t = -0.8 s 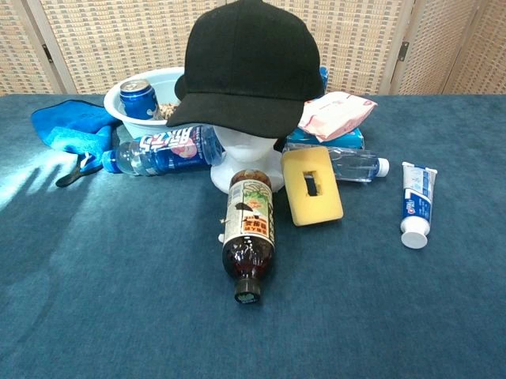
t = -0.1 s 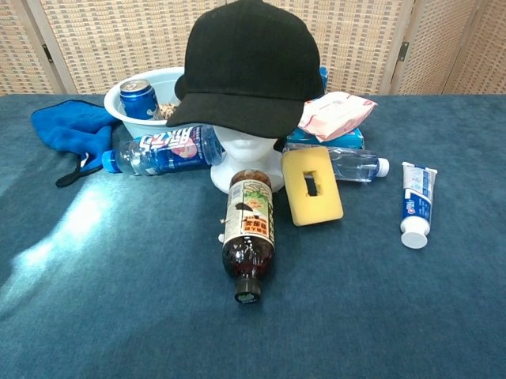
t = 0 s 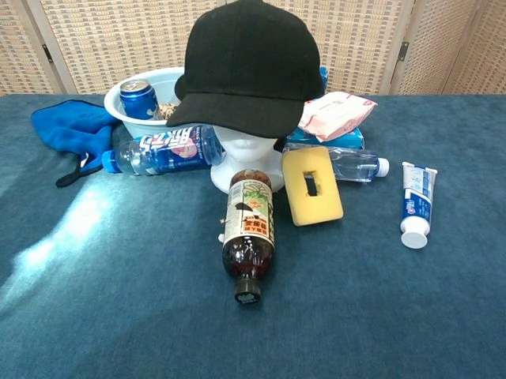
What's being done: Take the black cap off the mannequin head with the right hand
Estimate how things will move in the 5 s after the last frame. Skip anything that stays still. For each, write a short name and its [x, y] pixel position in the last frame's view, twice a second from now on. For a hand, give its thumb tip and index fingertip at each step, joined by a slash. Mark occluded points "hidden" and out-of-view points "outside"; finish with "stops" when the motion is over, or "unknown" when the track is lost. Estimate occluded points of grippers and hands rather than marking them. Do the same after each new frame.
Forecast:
black baseball cap: [248, 69] [248, 69] [248, 69] [248, 69] [248, 69] [248, 69] [247, 66] [245, 57] [243, 44] [237, 24] [231, 8]
silver five-fingered robot hand: outside [493, 149]/[439, 19] [409, 153]/[349, 29] [343, 151]/[278, 32] [306, 147]/[242, 33] [276, 149]/[212, 49] [261, 121]/[241, 94] [254, 89]/[242, 76] [248, 33]/[235, 17] outside outside

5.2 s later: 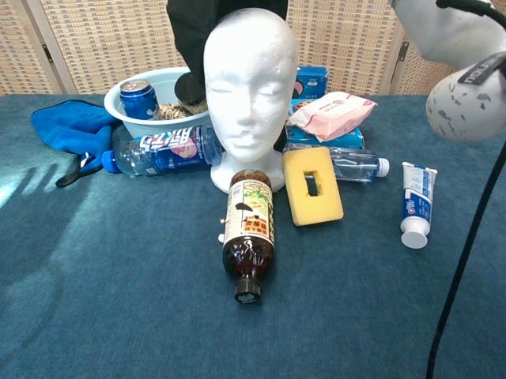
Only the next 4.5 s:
black baseball cap: [229, 3] [267, 0] [341, 7] [373, 28] [409, 61] [420, 87] [424, 106] [442, 130] [452, 137] [465, 146]
silver five-fingered robot hand: outside outside outside outside [452, 2]/[449, 0] [461, 42]/[458, 32] [494, 87]/[485, 83] outside outside outside

